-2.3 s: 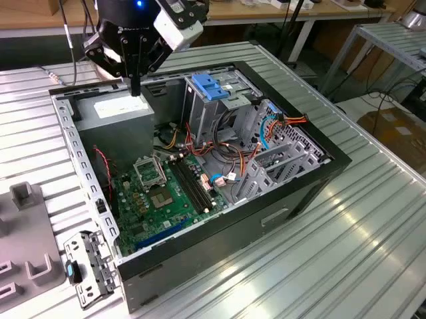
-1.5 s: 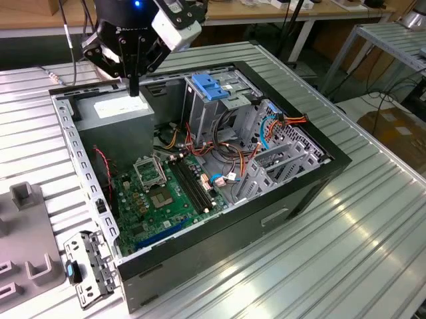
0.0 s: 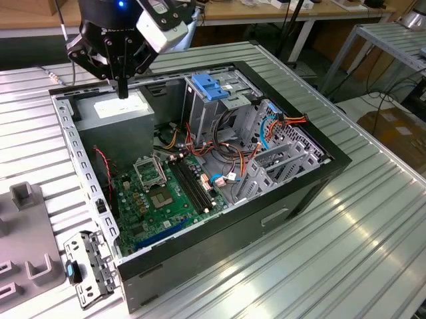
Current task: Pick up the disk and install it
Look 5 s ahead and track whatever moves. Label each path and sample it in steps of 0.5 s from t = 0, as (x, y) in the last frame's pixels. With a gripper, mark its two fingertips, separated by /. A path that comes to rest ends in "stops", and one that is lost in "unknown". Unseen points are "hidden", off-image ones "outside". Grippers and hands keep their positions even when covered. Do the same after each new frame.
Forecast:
gripper: (122, 97)/(122, 97) (120, 97)/(119, 98) (118, 98)/(117, 98) (115, 98)/(115, 98) (114, 99)/(114, 99) (111, 100)/(111, 100) (106, 101)/(106, 101) (102, 101)/(102, 102) (97, 103)/(97, 103) (91, 104)/(91, 104) (86, 105)/(86, 105)

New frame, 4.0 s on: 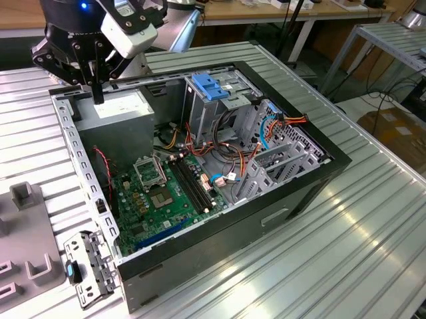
gripper: (97, 103)/(97, 103) (91, 104)/(91, 104) (86, 105)/(86, 105) (81, 106)/(80, 106) (75, 107)/(75, 107) (71, 108)/(70, 108) (65, 109)/(65, 109) (60, 110)/(60, 111) (55, 112)/(54, 112) (48, 113)/(47, 113) (40, 113)/(40, 113)

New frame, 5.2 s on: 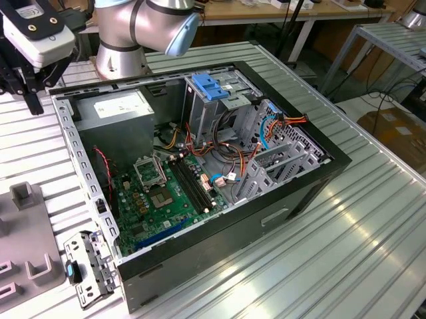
gripper: (36, 113)/(36, 113) (29, 113)/(29, 113) (21, 114)/(20, 114) (11, 114)/(11, 114) (2, 114)/(2, 114) outside outside outside outside outside outside

